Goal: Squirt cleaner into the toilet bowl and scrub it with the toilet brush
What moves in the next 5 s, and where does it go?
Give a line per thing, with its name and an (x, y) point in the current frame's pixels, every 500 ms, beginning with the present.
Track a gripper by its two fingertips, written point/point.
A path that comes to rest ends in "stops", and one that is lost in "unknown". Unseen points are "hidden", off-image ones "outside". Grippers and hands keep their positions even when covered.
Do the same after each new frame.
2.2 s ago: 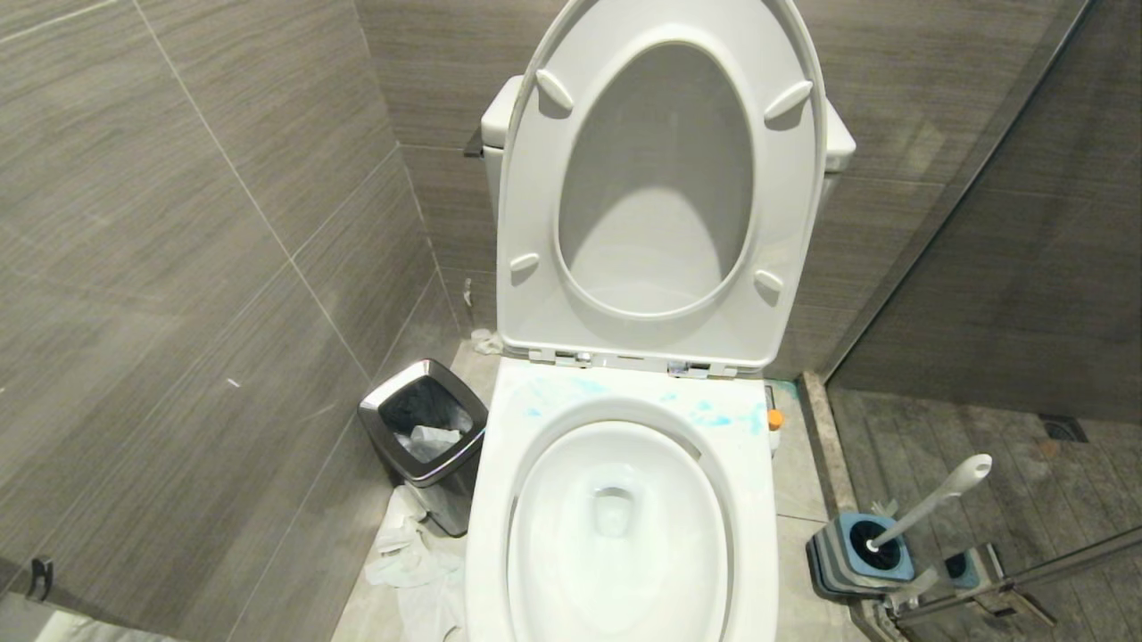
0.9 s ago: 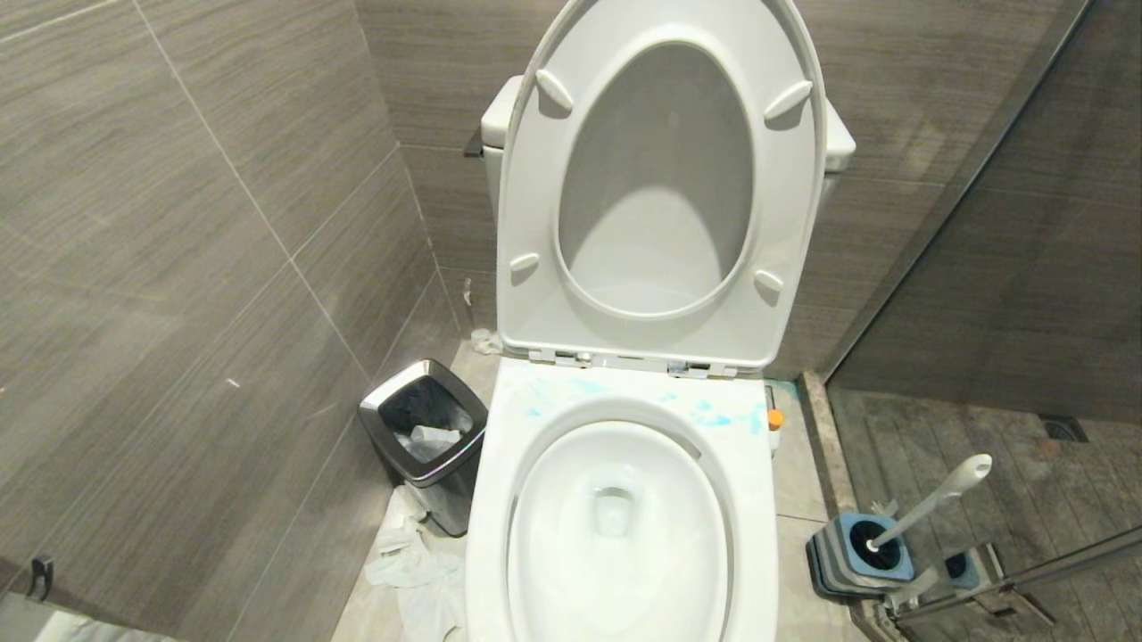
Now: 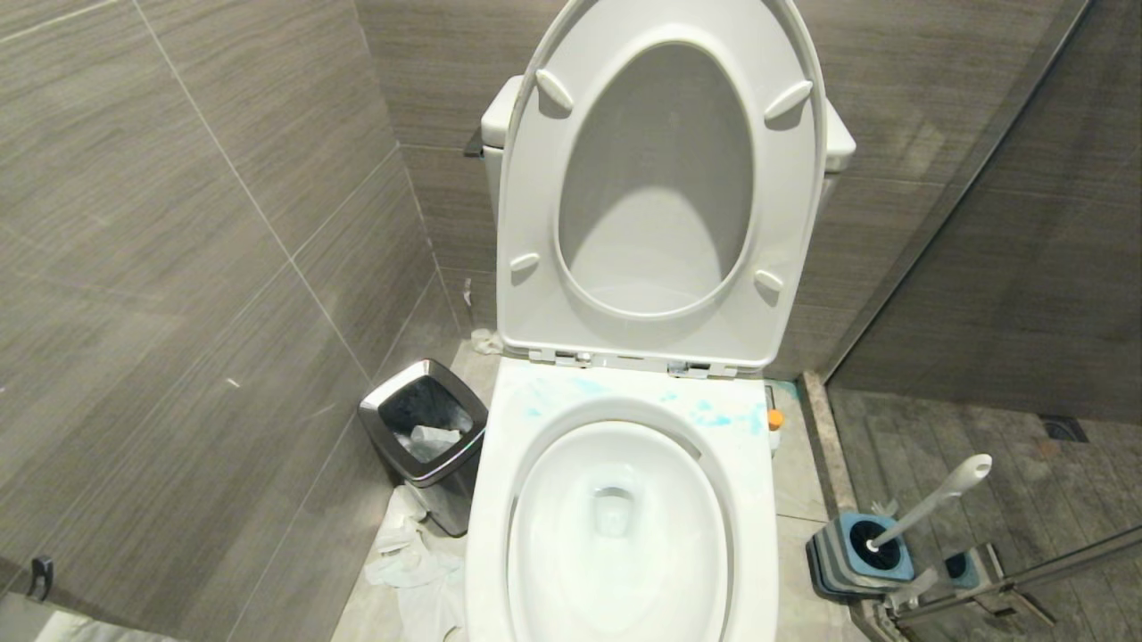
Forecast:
white cleaner bottle with orange cap: (765, 433) (766, 433) (769, 426) (773, 418) (780, 408) (788, 397) stops

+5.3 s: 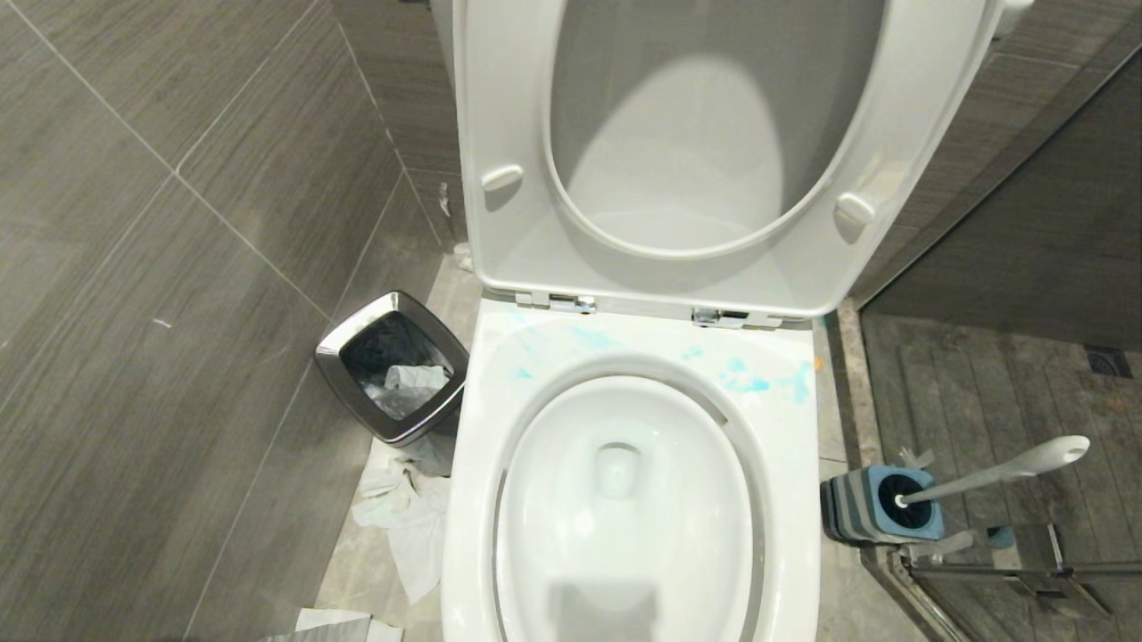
robot's right gripper: outside outside outside outside outside outside outside outside (1037, 561)/(1039, 561) (951, 510)/(952, 510) (903, 506)/(905, 506)

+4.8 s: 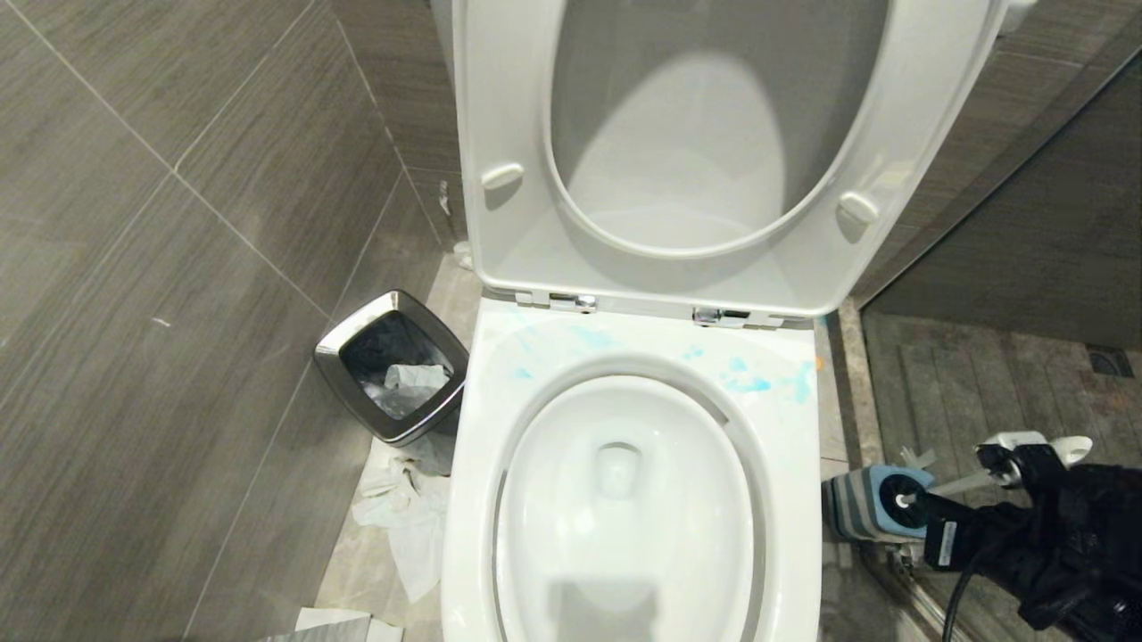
robot's right gripper: (919, 497)/(920, 497) (882, 520)/(890, 519) (845, 502)/(895, 497) (809, 434)/(869, 432) (777, 421)/(837, 417) (767, 396)/(827, 392) (766, 392)/(827, 388) (771, 389)/(832, 388) (770, 397)/(832, 394) stops

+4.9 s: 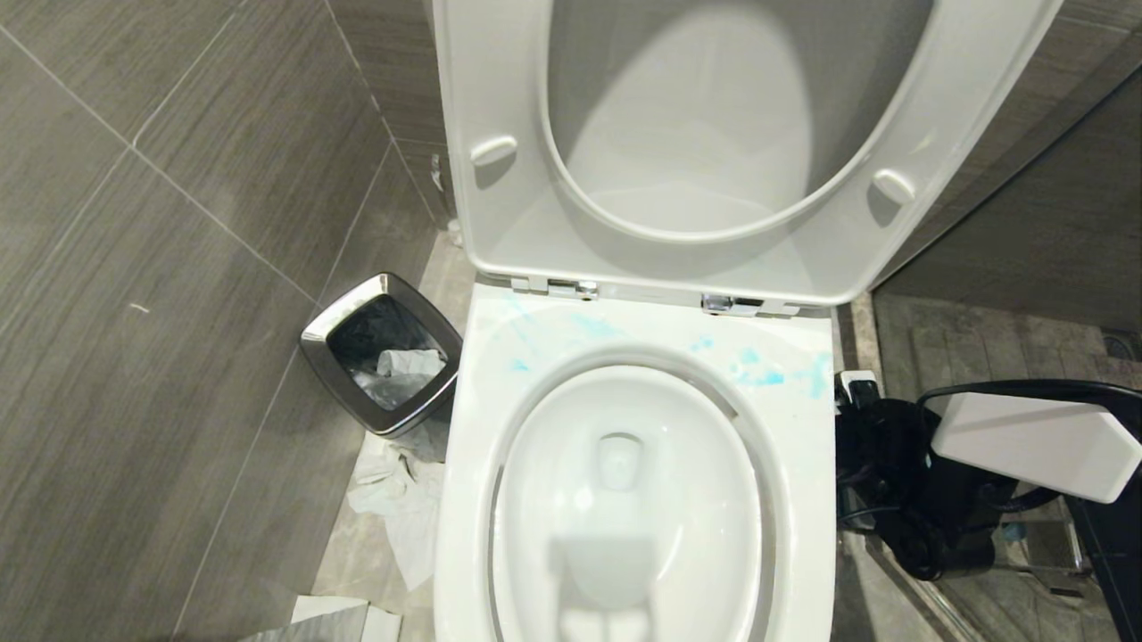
white cleaner bottle with orange cap: hidden hidden hidden hidden hidden hidden hidden hidden hidden (886, 369) (985, 361)
robot's right gripper: (773, 400)/(836, 398) (773, 397)/(836, 395) (769, 375)/(831, 373) (766, 376)/(828, 372) (765, 367)/(826, 363) (761, 355)/(822, 351) (772, 349)/(808, 346) (778, 350)/(807, 347) (789, 367)/(819, 365) (839, 341)/(874, 341) (936, 347)/(983, 347)

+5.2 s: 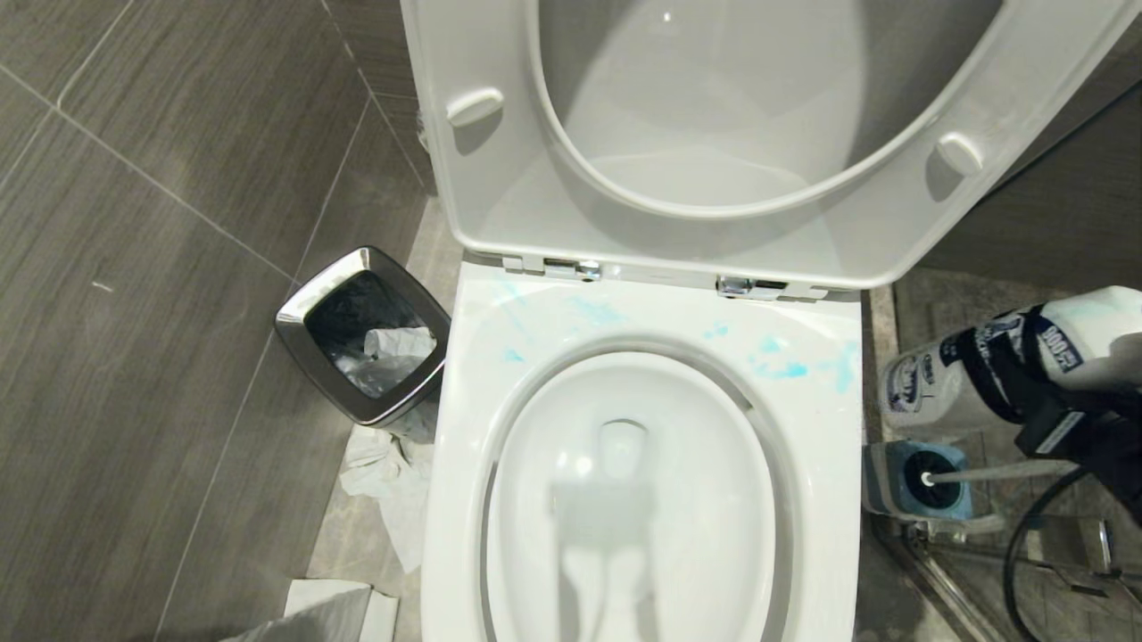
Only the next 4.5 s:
white cleaner bottle with orange cap: (1024, 358) (1104, 391) (1124, 388) (1127, 377) (1131, 366) (1129, 366) (1114, 372) (1096, 368) (1053, 349) (980, 309)
robot's right gripper: (996, 347)/(1050, 348) outside outside outside outside outside outside outside (1075, 331)/(1138, 315) (947, 306)/(1012, 281)

